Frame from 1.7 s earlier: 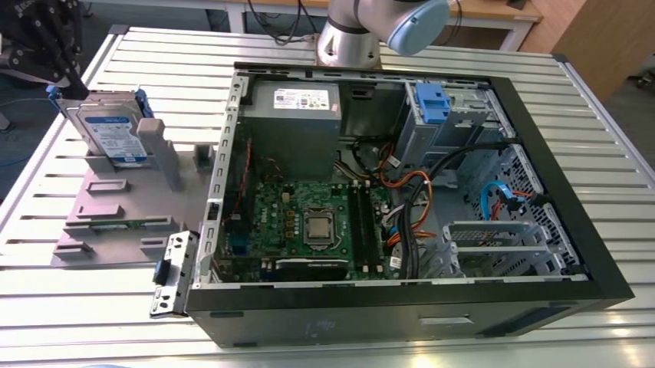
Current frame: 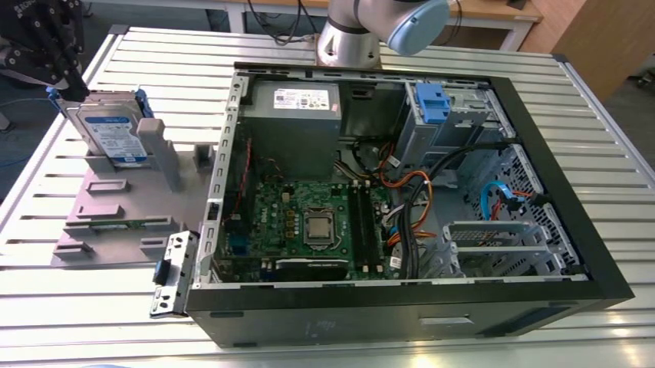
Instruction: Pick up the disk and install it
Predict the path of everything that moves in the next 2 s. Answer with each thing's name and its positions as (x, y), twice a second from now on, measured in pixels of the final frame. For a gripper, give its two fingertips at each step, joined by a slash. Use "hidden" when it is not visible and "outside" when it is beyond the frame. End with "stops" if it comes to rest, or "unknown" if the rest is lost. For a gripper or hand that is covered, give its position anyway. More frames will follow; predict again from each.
gripper: (81, 98)/(80, 98) (85, 91)/(75, 105) (86, 89)/(73, 106) (89, 83)/(68, 110) (89, 83)/(67, 110)

